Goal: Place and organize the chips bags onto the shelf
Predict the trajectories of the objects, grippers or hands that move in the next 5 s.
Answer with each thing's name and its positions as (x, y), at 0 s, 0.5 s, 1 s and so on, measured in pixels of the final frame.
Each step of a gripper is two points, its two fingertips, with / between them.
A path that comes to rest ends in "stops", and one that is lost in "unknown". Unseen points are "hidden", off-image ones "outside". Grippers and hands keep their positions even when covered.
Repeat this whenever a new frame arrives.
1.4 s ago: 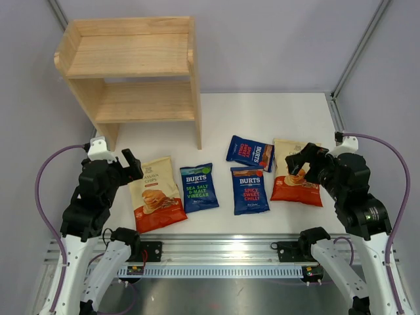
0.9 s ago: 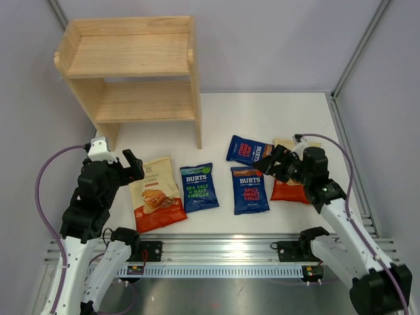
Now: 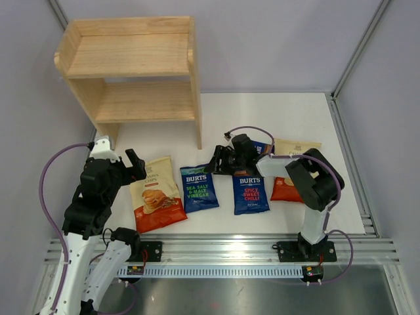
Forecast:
blue Burts sea salt and malt vinegar bag: (199, 188) (206, 171) (213, 154) (217, 141) (212, 143) (221, 150) (233, 157) (241, 160) (235, 148) (218, 141) (206, 135)
robot's left gripper: (118, 166)/(143, 161) (120, 166)/(145, 161) (163, 169)/(181, 168) (203, 169)/(214, 176) (214, 159)/(218, 166) (214, 161)/(215, 164) (230, 173)/(229, 176) (234, 181)/(233, 185) (218, 166)/(217, 185) (203, 155)/(202, 169) (196, 150)/(196, 155)
robot's right gripper: (205, 170)/(214, 172) (203, 177)/(203, 177) (218, 146)/(218, 146) (230, 125)/(230, 125) (225, 130)/(225, 130) (231, 137)/(240, 137) (235, 176)/(240, 156) (239, 161)/(240, 158) (234, 145)/(234, 144) (218, 134)/(218, 134) (211, 133)/(211, 133)

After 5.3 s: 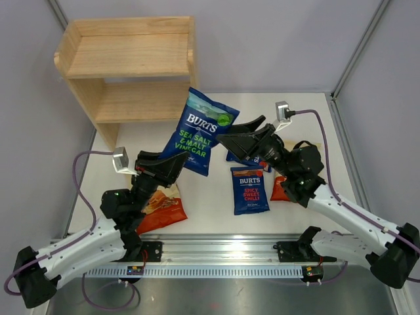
blue Burts sea salt and malt vinegar bag: (199, 131) (123, 58) (106, 54) (92, 50) (91, 50) (90, 50) (89, 51) stops
robot's left gripper: (187, 147)/(188, 151) (121, 76)/(124, 75) (98, 60)/(100, 56) (84, 57)/(85, 52) (83, 65)/(86, 53) (79, 67)/(81, 61) (74, 65)/(76, 60) (65, 73)/(72, 53) (56, 90)/(70, 65) (89, 125)/(111, 111) (143, 161)/(162, 156)
robot's right gripper: (218, 135)/(220, 127) (244, 132)/(257, 127) (257, 140)/(271, 136) (264, 142)/(278, 138) (266, 143)/(281, 139) (266, 143)/(280, 139) (264, 144)/(279, 140) (245, 141)/(265, 139) (249, 140)/(270, 142) (258, 158)/(272, 165) (255, 173)/(266, 179)

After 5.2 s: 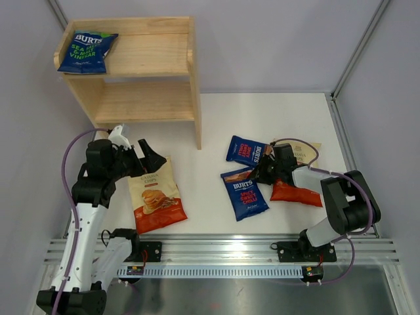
blue Burts spicy sweet chilli bag: (245, 193) (240, 188) (239, 163) (237, 160) (235, 156) (237, 158) (241, 162) (243, 164) (234, 138) (219, 132) (211, 130)
robot's left gripper: (147, 163)/(166, 159) (166, 170)/(183, 169) (202, 171)/(215, 178) (225, 167)/(232, 173) (231, 169)/(232, 170) (232, 179)/(232, 181) (232, 187)/(232, 189) (214, 163)/(217, 184) (196, 155)/(198, 176) (200, 141)/(202, 157) (191, 141)/(191, 163)
robot's right gripper: (249, 177)/(254, 180) (245, 171)/(245, 171) (248, 147)/(248, 147) (243, 143)/(243, 143) (245, 140)/(247, 147) (242, 162)/(254, 153) (245, 182)/(245, 176) (247, 163)/(247, 163) (242, 133)/(242, 133) (222, 134)/(222, 134) (225, 130)/(225, 130)

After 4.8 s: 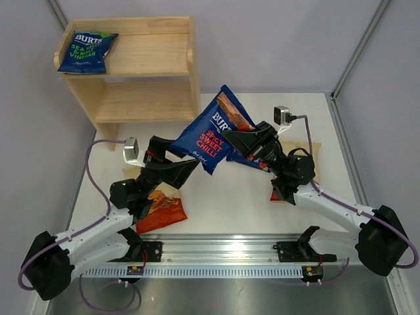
blue Burts spicy sweet chilli bag: (213, 131) (205, 128) (204, 129) (180, 111) (145, 75) (127, 53) (125, 49) (124, 46) (123, 44) (122, 46) (120, 48)
robot's left gripper: (197, 140)/(197, 159) (192, 138)/(191, 160) (194, 137)/(194, 142) (176, 126)/(177, 128) (118, 68)/(120, 65) (124, 59)/(126, 55) (118, 49)/(120, 45) (113, 60)/(122, 41) (95, 45)/(111, 22) (92, 50)/(109, 28) (87, 62)/(108, 43)
robot's right gripper: (223, 131)/(223, 131) (218, 127)/(218, 127) (212, 129)/(212, 129) (234, 128)/(236, 119) (254, 128)/(266, 126) (268, 132)/(280, 131) (271, 133)/(283, 133) (270, 135)/(283, 135) (267, 138)/(281, 139) (250, 134)/(268, 136) (240, 134)/(258, 135)

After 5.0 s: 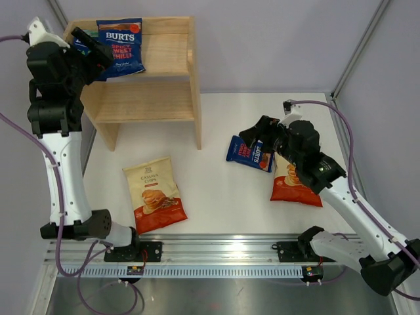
blue Burts spicy sweet chilli bag: (250, 153) (250, 153) (250, 153) (250, 153) (250, 153) (248, 153) (243, 152) (239, 151) (231, 150) (229, 151) (223, 149)
cream and red cassava chips bag: (297, 173) (297, 173) (298, 174) (303, 177) (307, 180) stops
robot's left gripper: (89, 66)/(109, 48) (107, 129)/(130, 120) (131, 172)/(152, 164) (131, 169)/(152, 163) (133, 169)/(154, 163) (134, 169)/(155, 163) (160, 167)/(177, 164) (190, 163)/(201, 161) (203, 155)/(208, 156) (217, 156)/(216, 161) (215, 158)/(213, 161)
robot's right gripper: (241, 133)/(259, 135) (255, 140)/(275, 147) (257, 157)/(276, 164) (267, 158)/(286, 166) (265, 154)/(280, 161) (267, 157)/(267, 157) (258, 150)/(258, 150) (251, 145)/(251, 145) (241, 143)/(241, 143) stops

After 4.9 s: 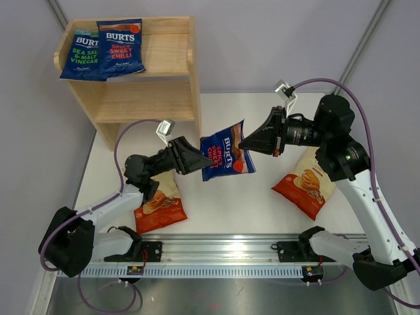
blue Burts spicy sweet chilli bag: (120, 48) (120, 48) (120, 48) (120, 48) (120, 48) (124, 48) (126, 49) stops
blue Burts spicy sweet chilli bag: (227, 152) (194, 127) (161, 101) (120, 64) (91, 34) (112, 32) (122, 28) (128, 30) (145, 37) (158, 43) (163, 45)
robot's left gripper: (215, 158)/(213, 160) (205, 155)/(206, 156) (154, 121)/(156, 121) (84, 59)/(87, 55) (85, 47)/(88, 43) (110, 48)/(113, 45) (118, 43)/(120, 40) (123, 43)/(124, 39) (142, 54)/(143, 50) (156, 59)/(158, 55) (159, 63)/(164, 47)
robot's right gripper: (240, 144)/(240, 144) (238, 142)/(248, 130) (257, 127)/(279, 123) (261, 133)/(284, 130) (260, 141)/(282, 138) (262, 142)/(284, 139) (262, 142)/(284, 139) (261, 141)/(283, 139) (264, 142)/(285, 140) (268, 146)/(289, 143) (270, 148)/(291, 144)

